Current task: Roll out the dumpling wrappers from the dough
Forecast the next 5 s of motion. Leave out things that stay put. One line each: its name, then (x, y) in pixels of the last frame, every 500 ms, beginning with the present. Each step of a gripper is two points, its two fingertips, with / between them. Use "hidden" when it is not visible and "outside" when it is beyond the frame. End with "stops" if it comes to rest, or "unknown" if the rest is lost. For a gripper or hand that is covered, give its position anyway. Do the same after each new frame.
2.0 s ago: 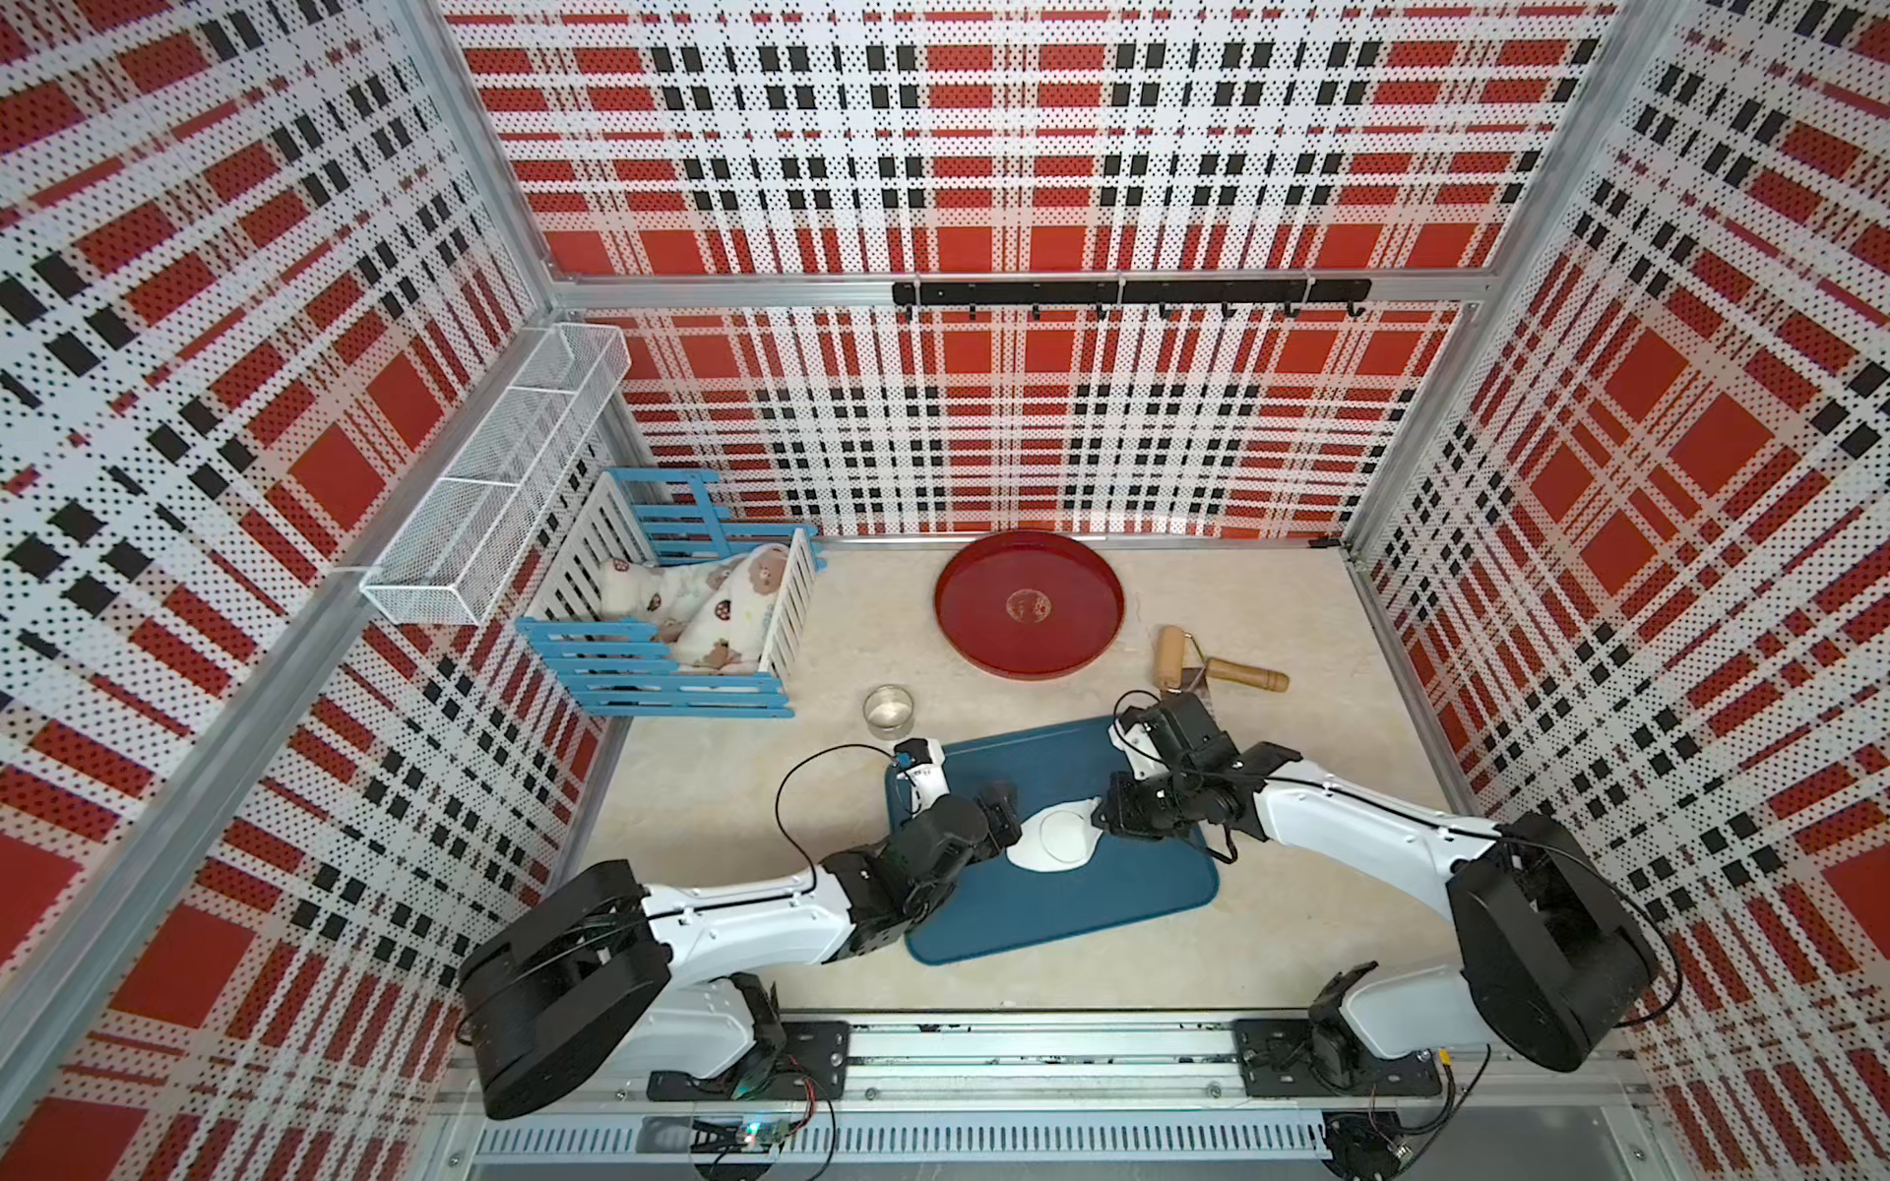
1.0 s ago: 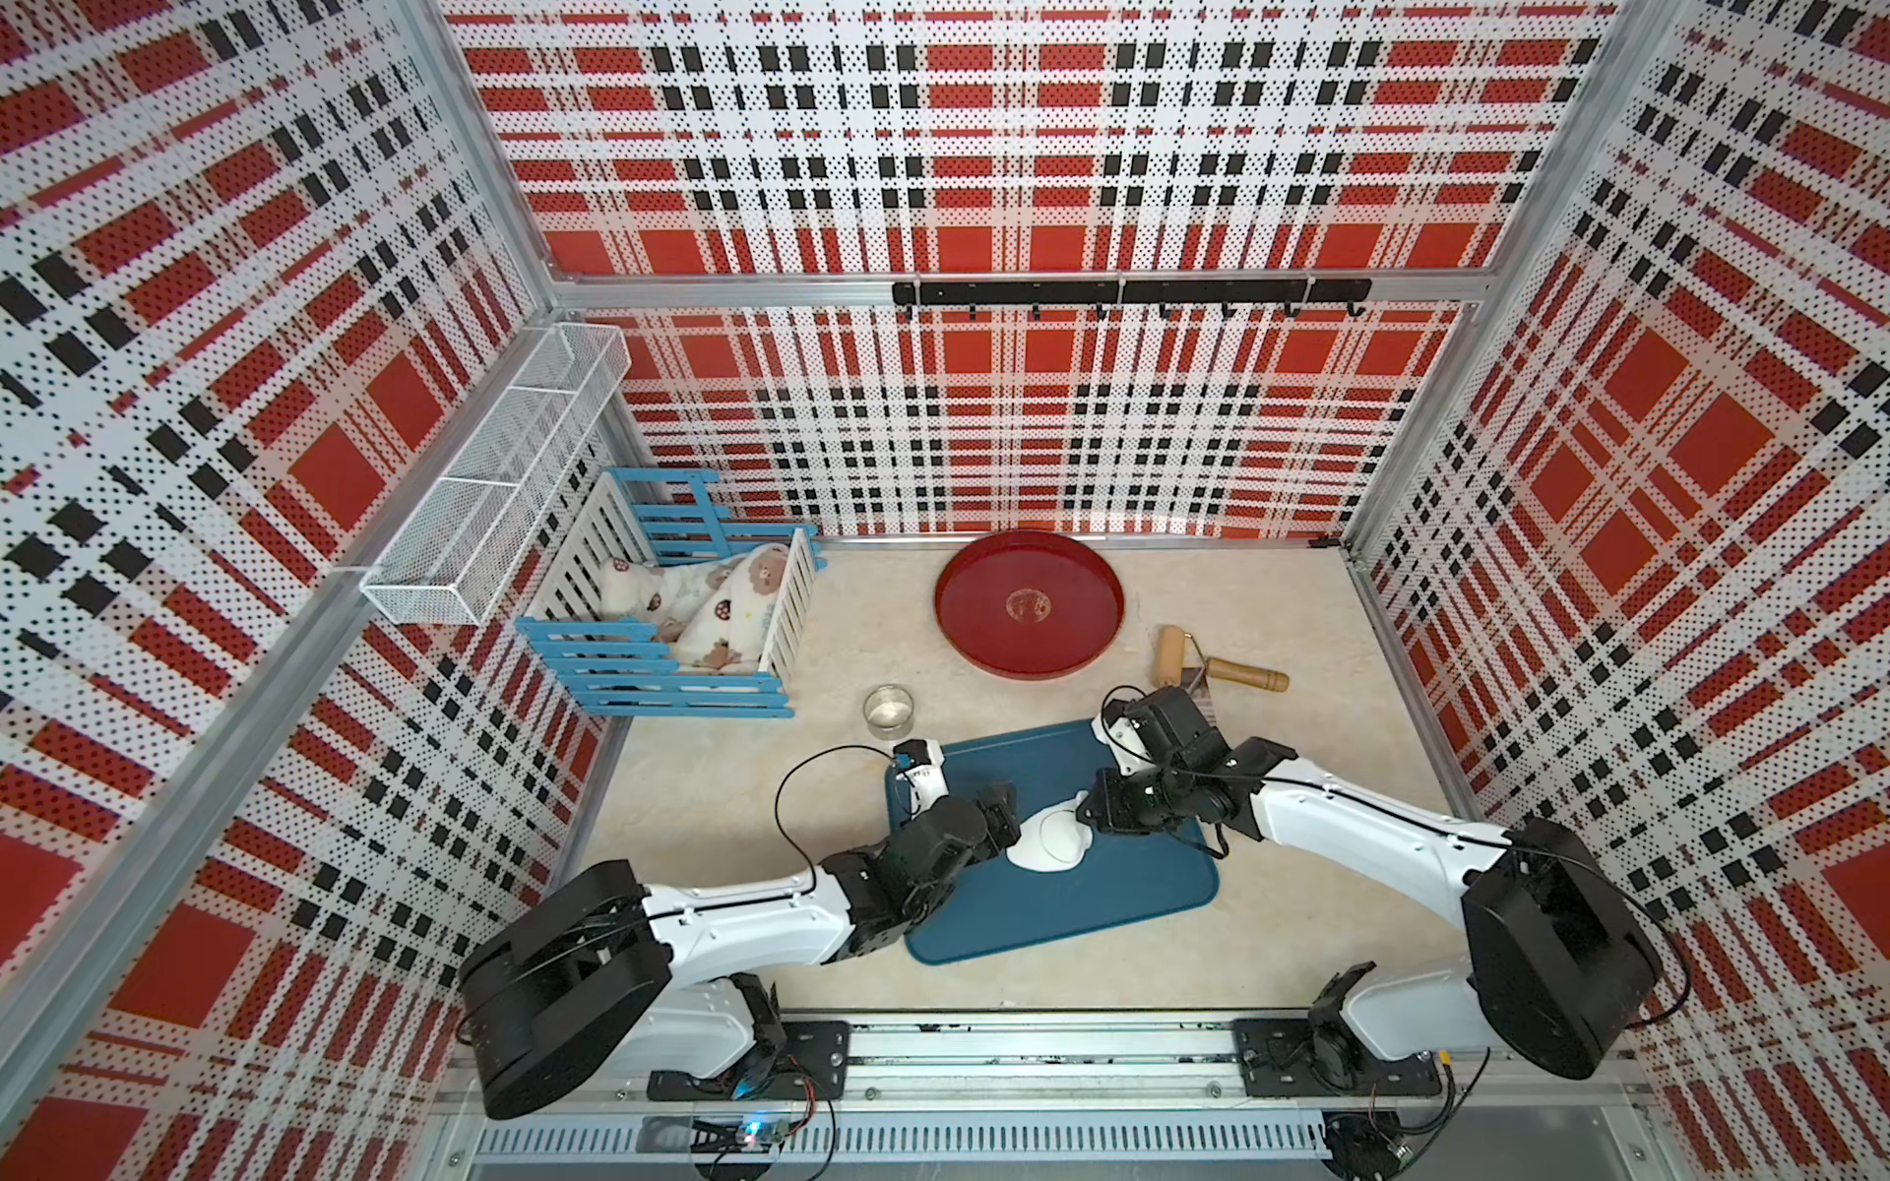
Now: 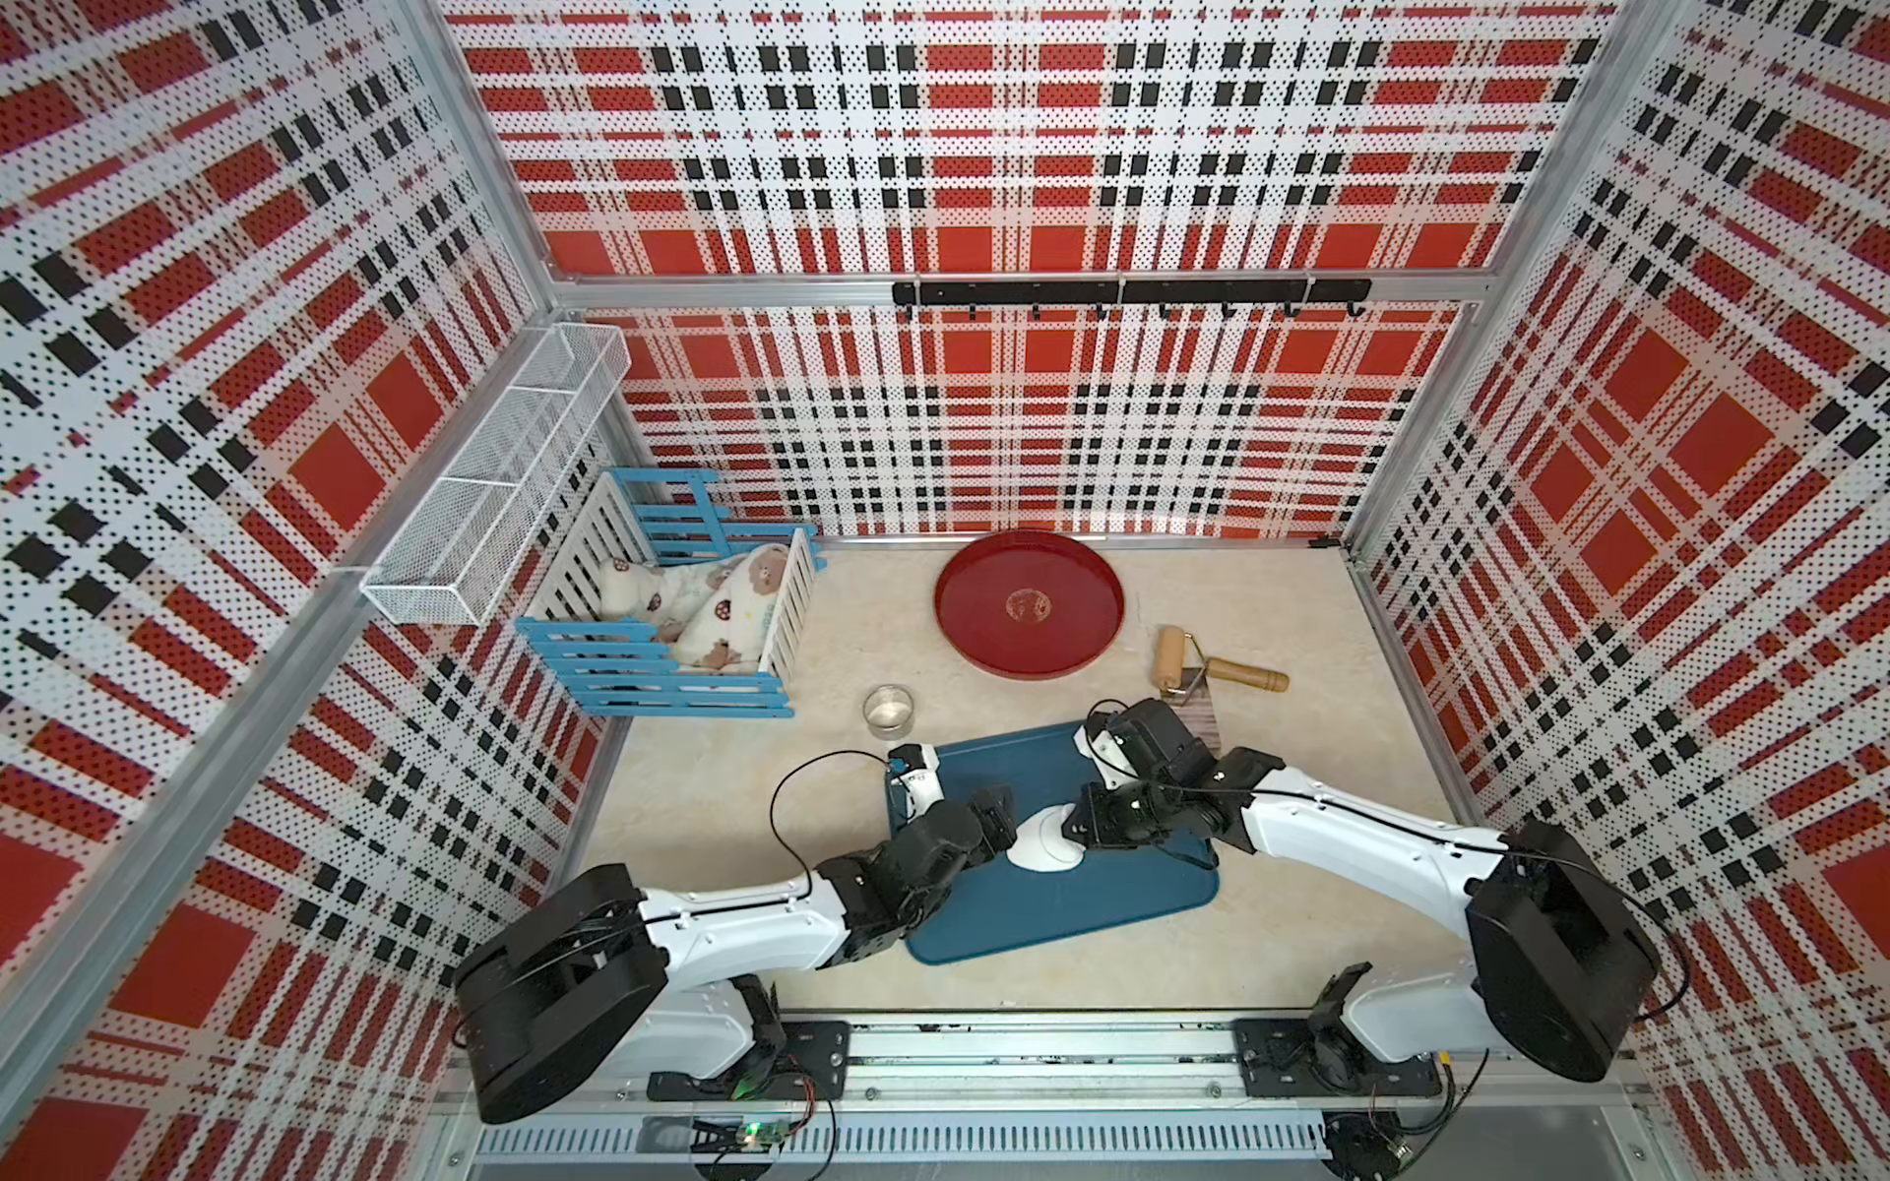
robot's left gripper: (955, 813)/(1008, 793) (955, 813)/(1008, 793) (955, 812)/(1008, 792) (937, 806)/(988, 784) (918, 804)/(968, 780) (901, 806)/(949, 780) (891, 810)/(939, 784) (889, 814)/(938, 788) (894, 814)/(939, 789) (926, 809)/(966, 784) (946, 813)/(987, 790)
robot's right gripper: (1064, 833)/(1068, 833) (1056, 841)/(1060, 841) (1047, 841)/(1050, 841) (1034, 835)/(1037, 835) (1017, 828)/(1021, 827) (999, 831)/(1003, 830) (987, 838)/(992, 837) (980, 849)/(1004, 844) stops

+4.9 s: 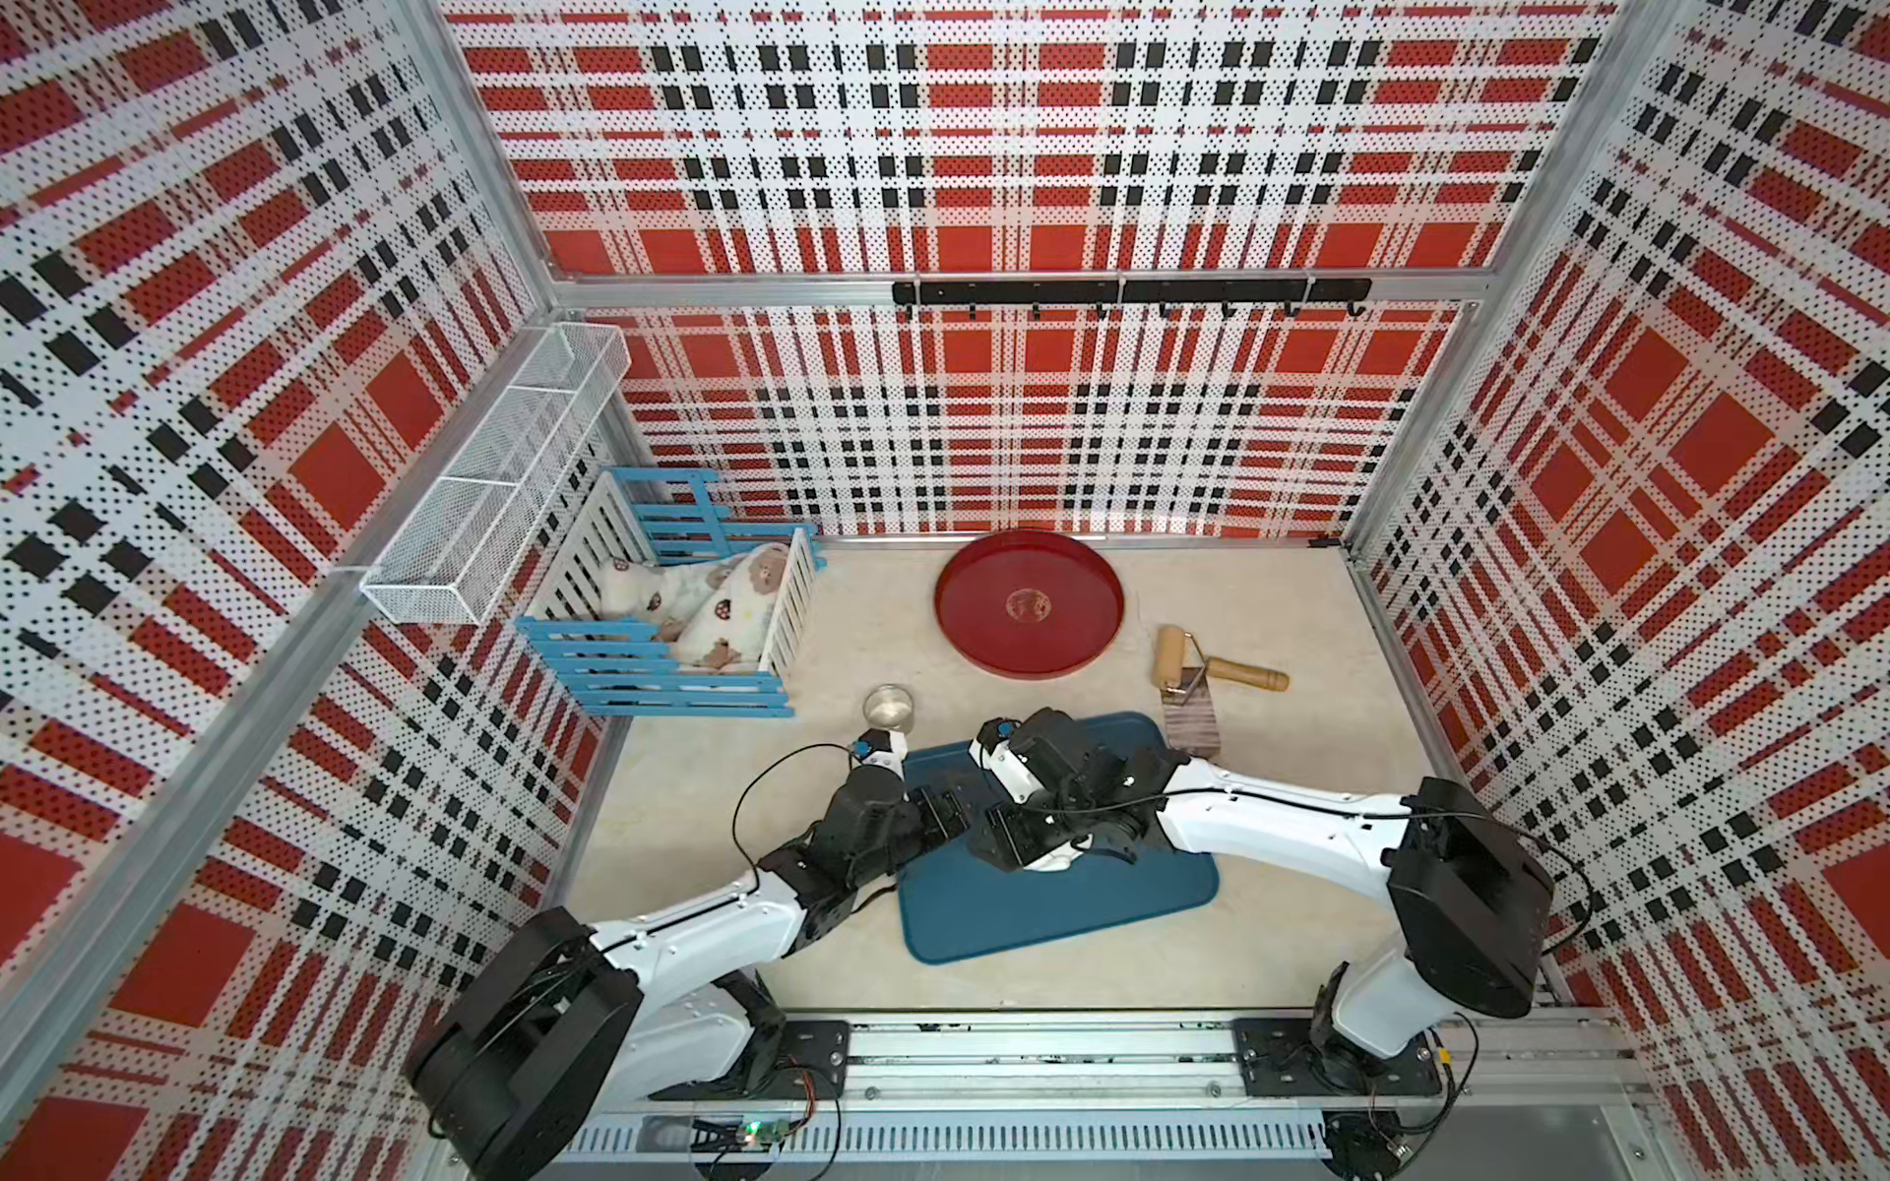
robot's left gripper: (945, 812)/(986, 789) (959, 812)/(1001, 792) (982, 813)/(1021, 798) (982, 814)/(1018, 800) (976, 822)/(1009, 808) (971, 824)/(1004, 810) (971, 826)/(1003, 812) (974, 825)/(1004, 811) (950, 843)/(983, 828) (921, 824)/(972, 811) (926, 827)/(988, 828)
robot's right gripper: (970, 850)/(997, 836) (976, 850)/(1005, 837) (980, 853)/(1008, 839) (980, 852)/(1008, 837) (977, 855)/(1005, 840) (978, 854)/(1007, 839) (979, 855)/(1010, 840) (980, 855)/(1013, 840) (1008, 825)/(1042, 813) (998, 818)/(1032, 809) (990, 832)/(1026, 829)

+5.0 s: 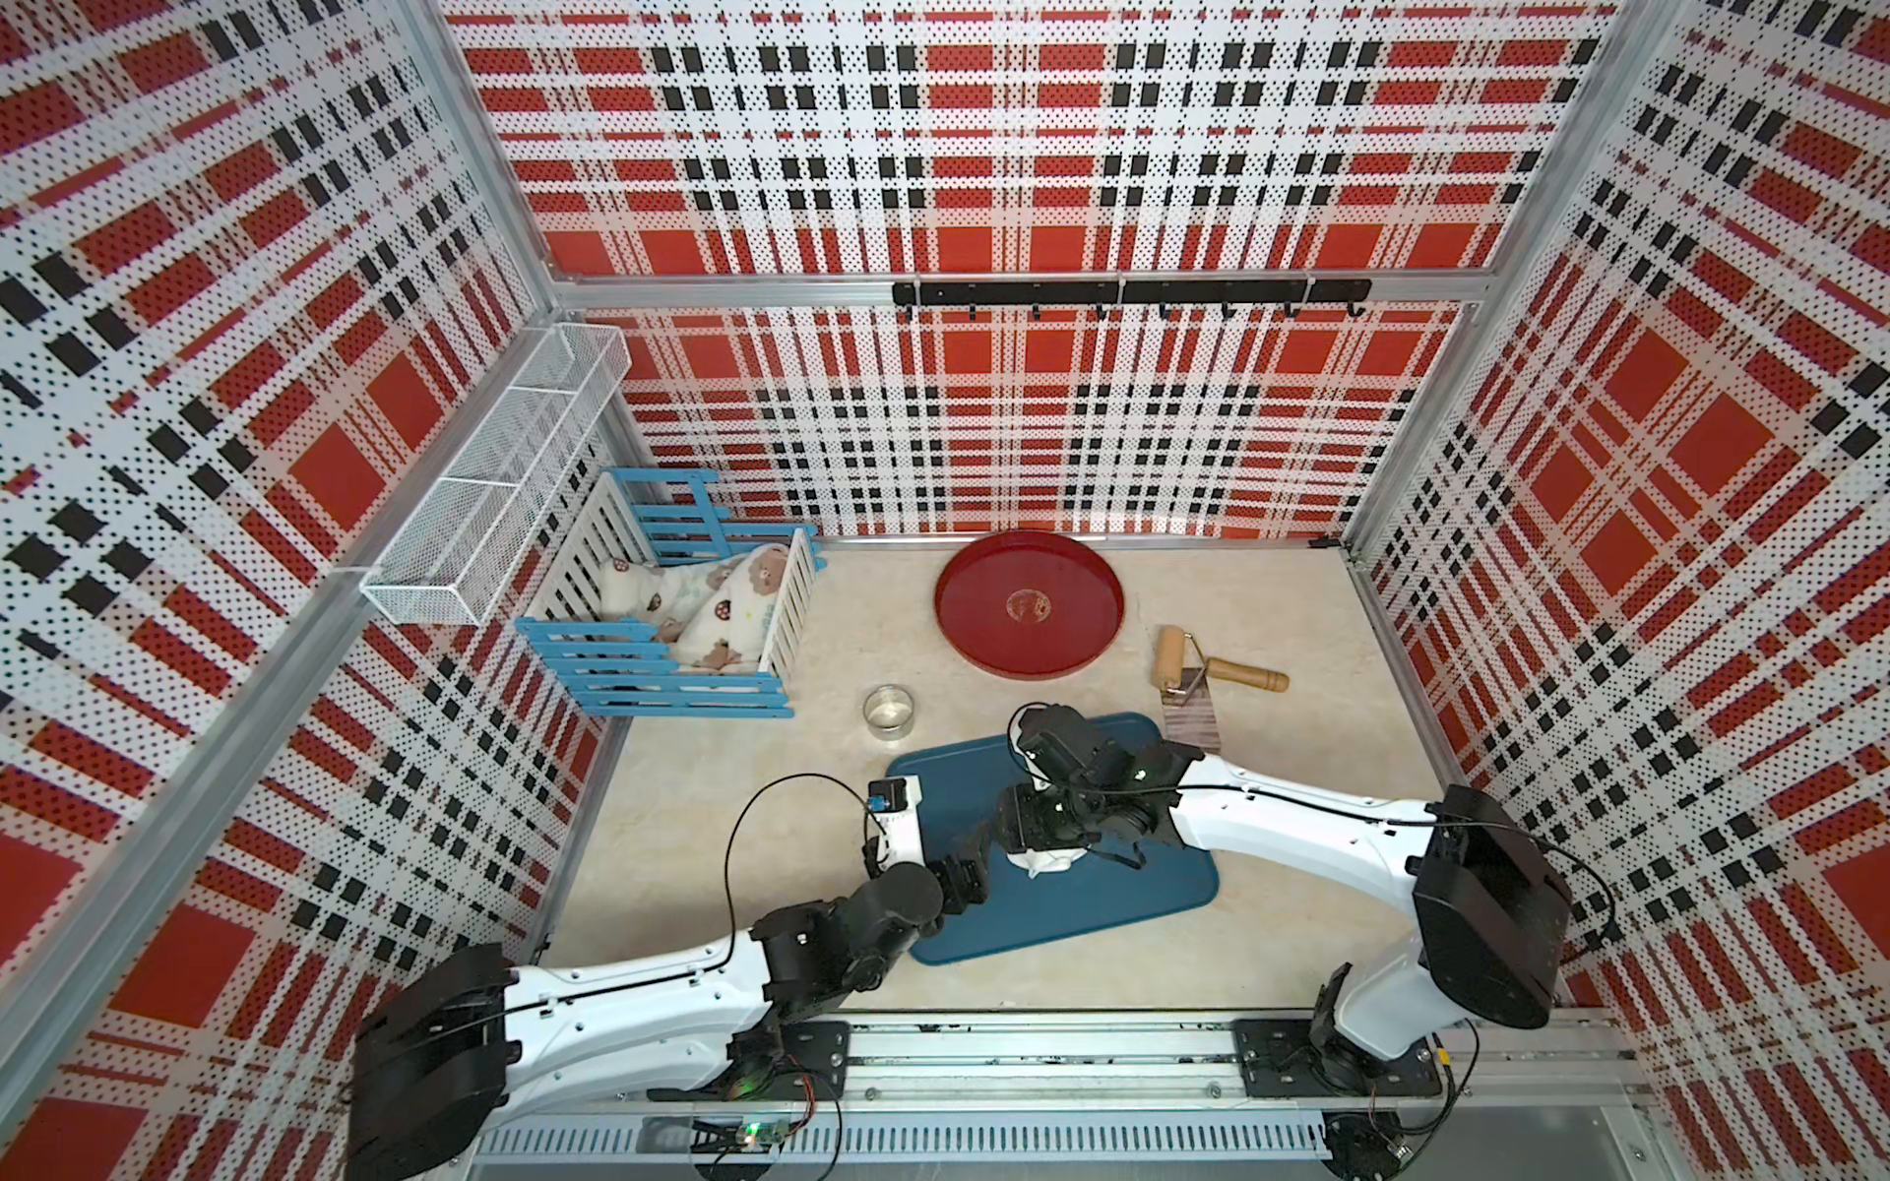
robot's left gripper: (926, 827)/(988, 828) (936, 832)/(1002, 838) (923, 840)/(983, 837) (928, 851)/(992, 862) (948, 853)/(1014, 868) (962, 855)/(1031, 867) (963, 850)/(1032, 860) (954, 846)/(1024, 851) stops

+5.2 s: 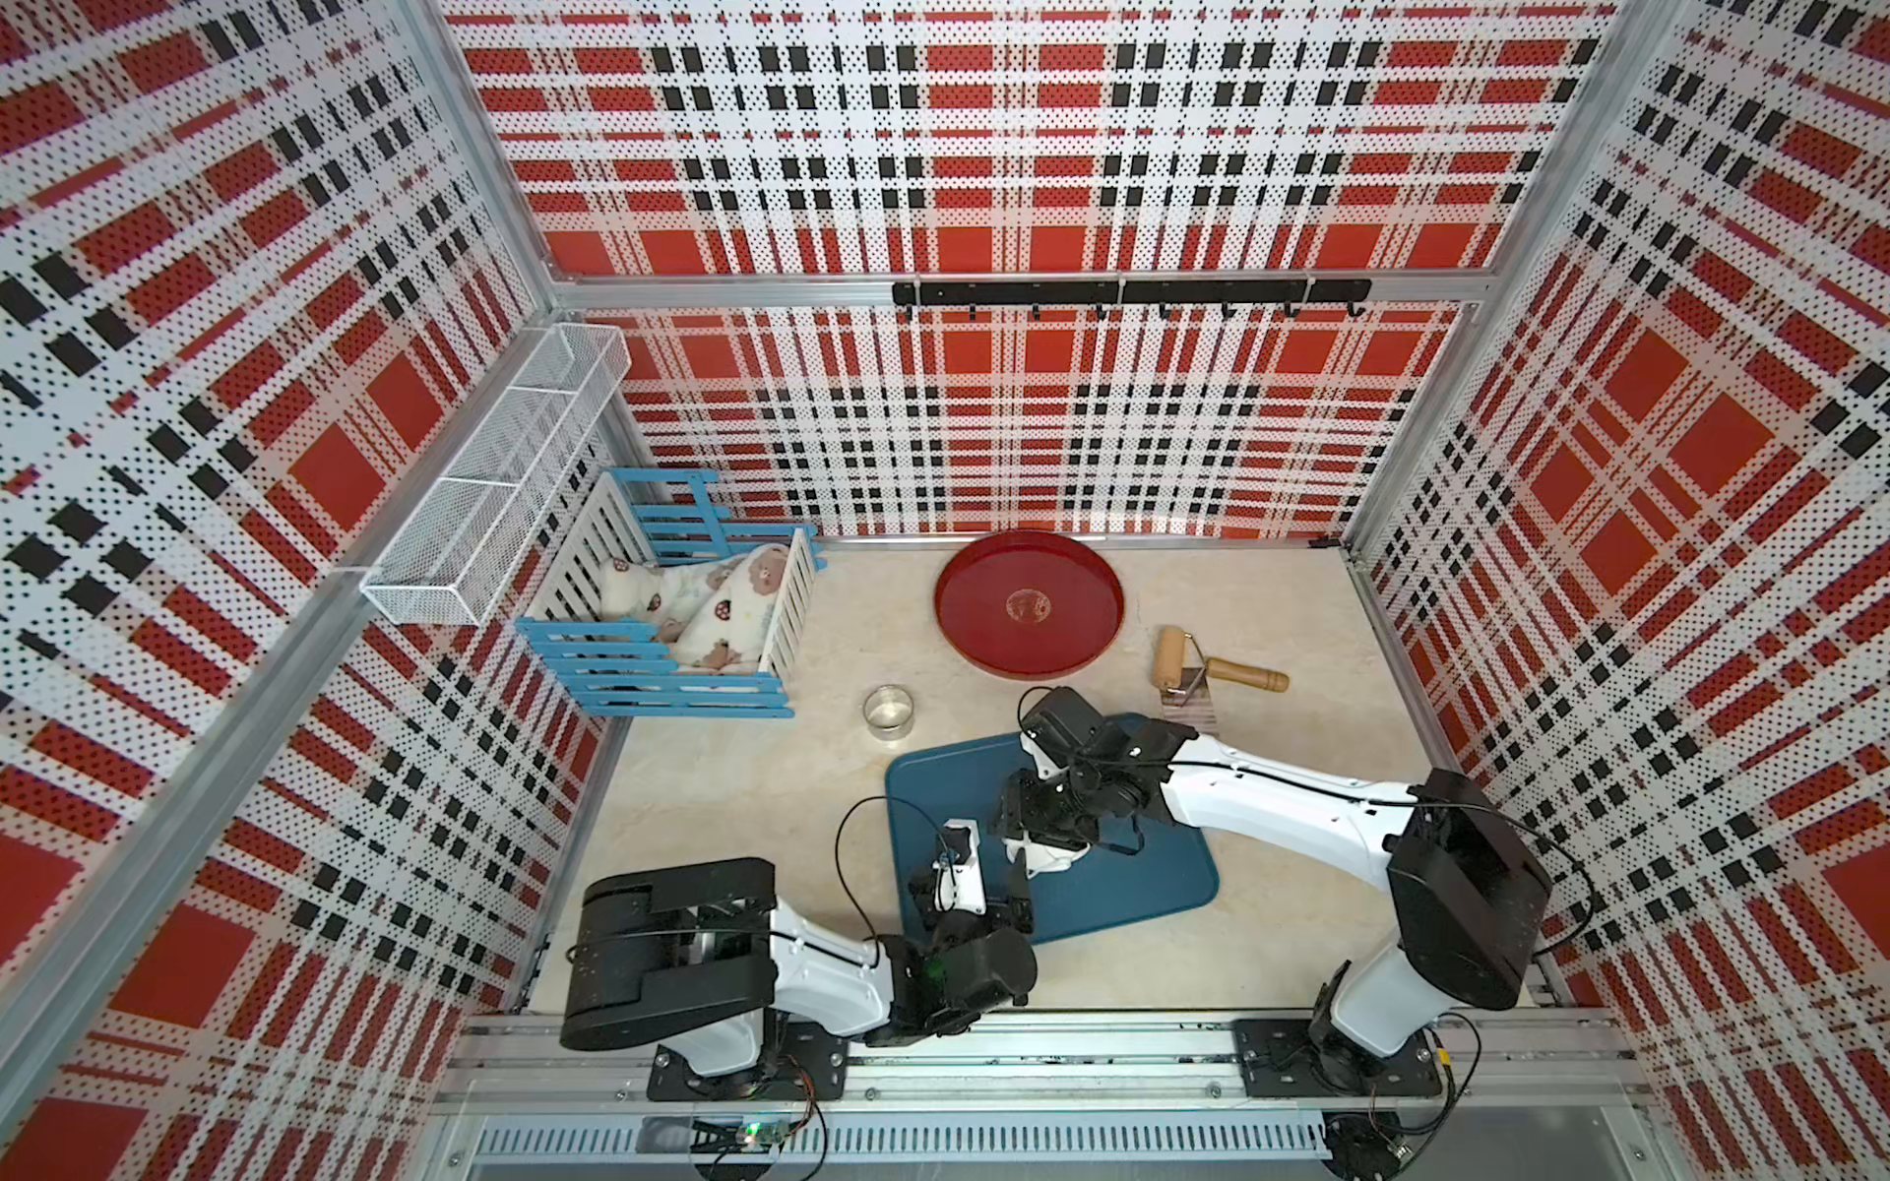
white dough trimming: (1045, 841) (1045, 841) (1045, 841) (1043, 841) (1038, 841) (1032, 841) (1025, 840) (1019, 844) (1012, 856) (1005, 869) (1001, 877)
robot's left gripper: (951, 847)/(1020, 852) (959, 846)/(1028, 853) (956, 841)/(1024, 846) (963, 847)/(1031, 856) (915, 844)/(975, 843) (848, 826)/(901, 807) (826, 817)/(879, 791) (796, 797)/(847, 762) (788, 790)/(842, 755) (799, 790)/(854, 758) (853, 794)/(911, 776)
robot's right gripper: (991, 828)/(1026, 835) (990, 828)/(1025, 836) (989, 826)/(1022, 834) (983, 818)/(1015, 826) (962, 799)/(993, 807) (929, 802)/(961, 809) (910, 799)/(942, 805) (890, 822)/(924, 826) (900, 882)/(935, 881) (904, 900)/(941, 894) (995, 831)/(1030, 830)

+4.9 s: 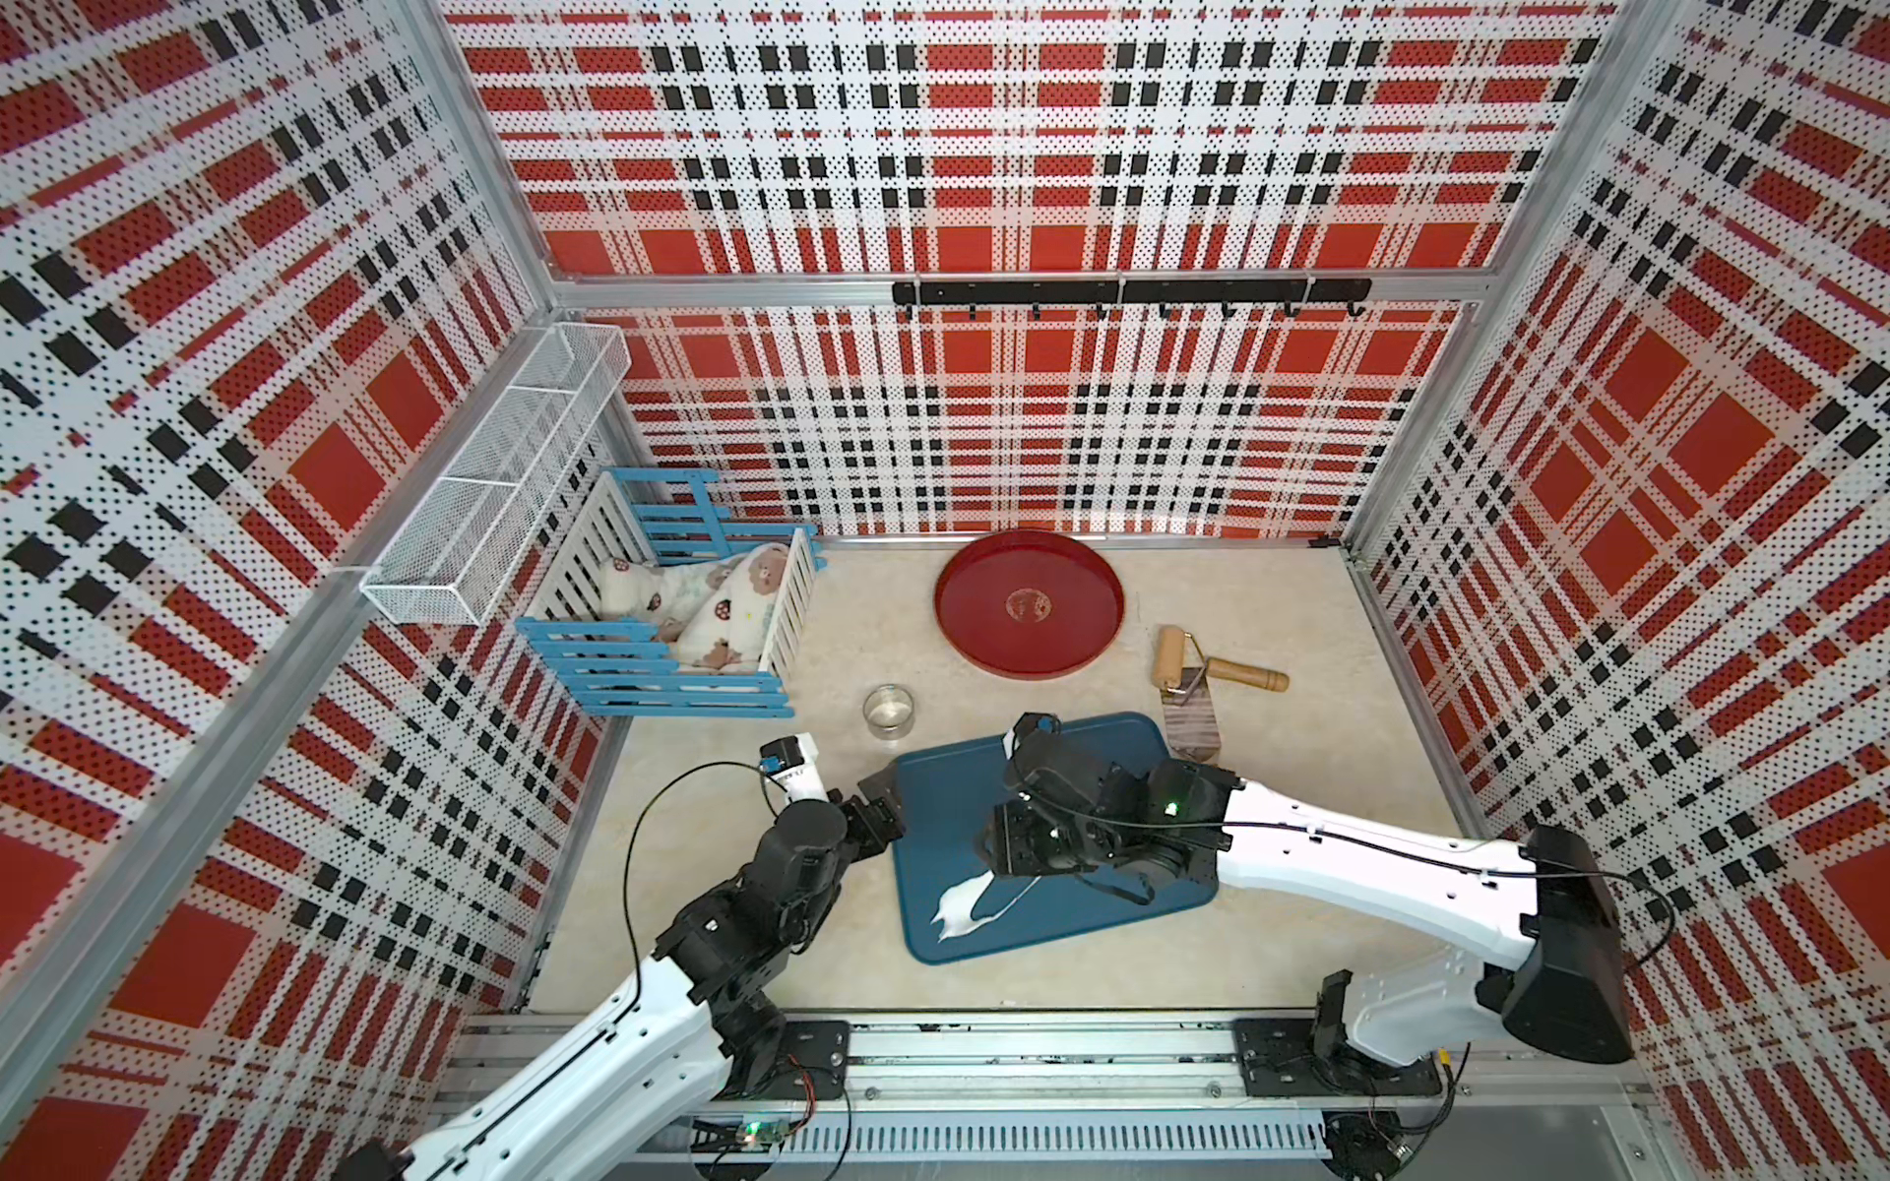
robot's left gripper: (839, 793)/(896, 772) (890, 787)/(946, 776) (882, 795)/(935, 781) stops
robot's right gripper: (978, 843)/(1013, 842) (1017, 804)/(1048, 792) (1014, 807)/(1039, 792) (1004, 823)/(1027, 808) (1007, 834)/(1030, 819) (1013, 836)/(1028, 826) (1013, 838)/(1026, 830) (1014, 844)/(1026, 837) (1011, 861)/(1024, 853) (1016, 877)/(1028, 868) (1013, 881)/(1025, 872)

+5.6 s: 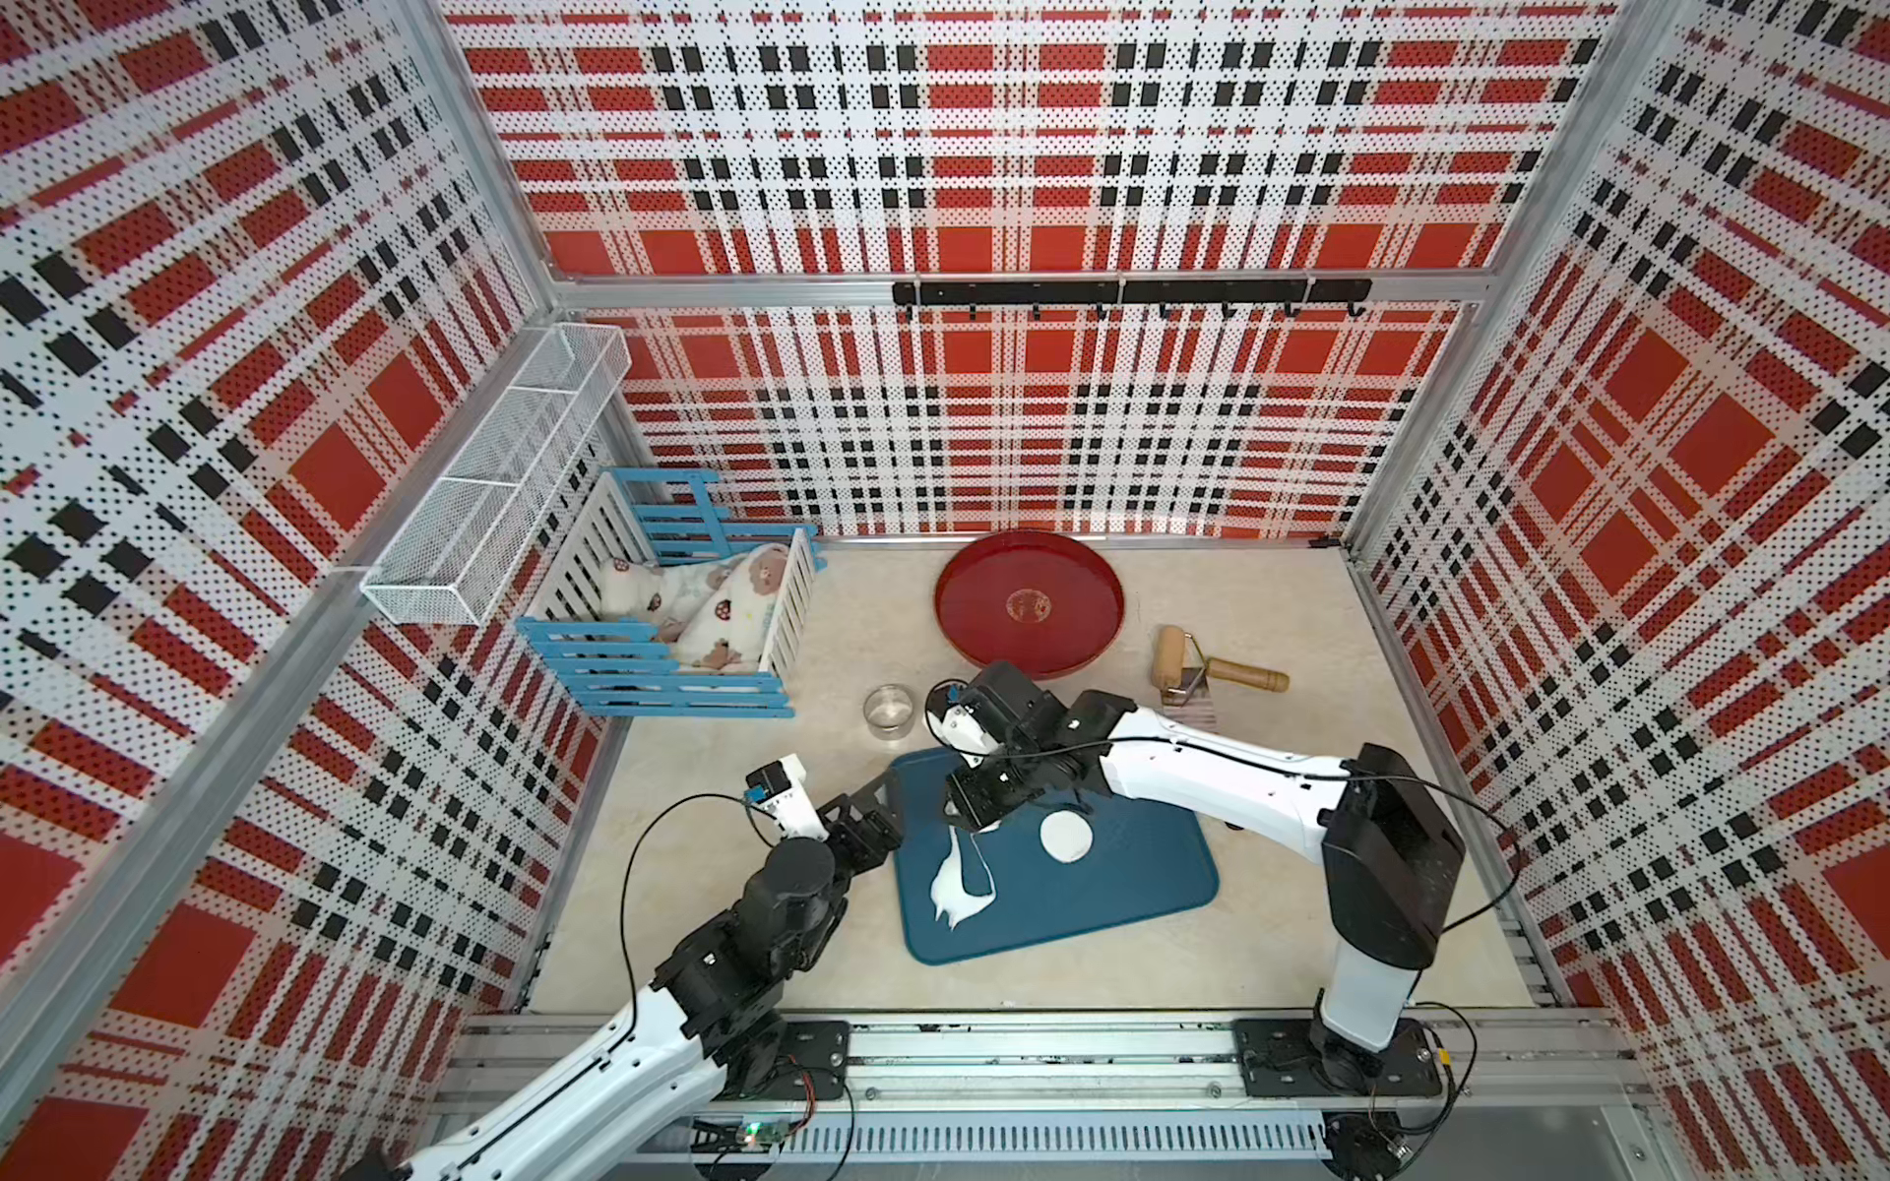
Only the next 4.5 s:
white dough trimming: (963, 877) (963, 870) (963, 861) (958, 850) (952, 839) stops
robot's left gripper: (847, 798)/(895, 775) (847, 799)/(896, 777) (866, 791)/(915, 781) (873, 790)/(922, 783) (883, 798)/(936, 796) (881, 791)/(935, 788) (892, 795)/(950, 794) (890, 784)/(948, 780) stops
robot's right gripper: (939, 817)/(956, 807) (935, 796)/(961, 789) (920, 789)/(963, 797) (906, 771)/(948, 793) (897, 752)/(935, 782) stops

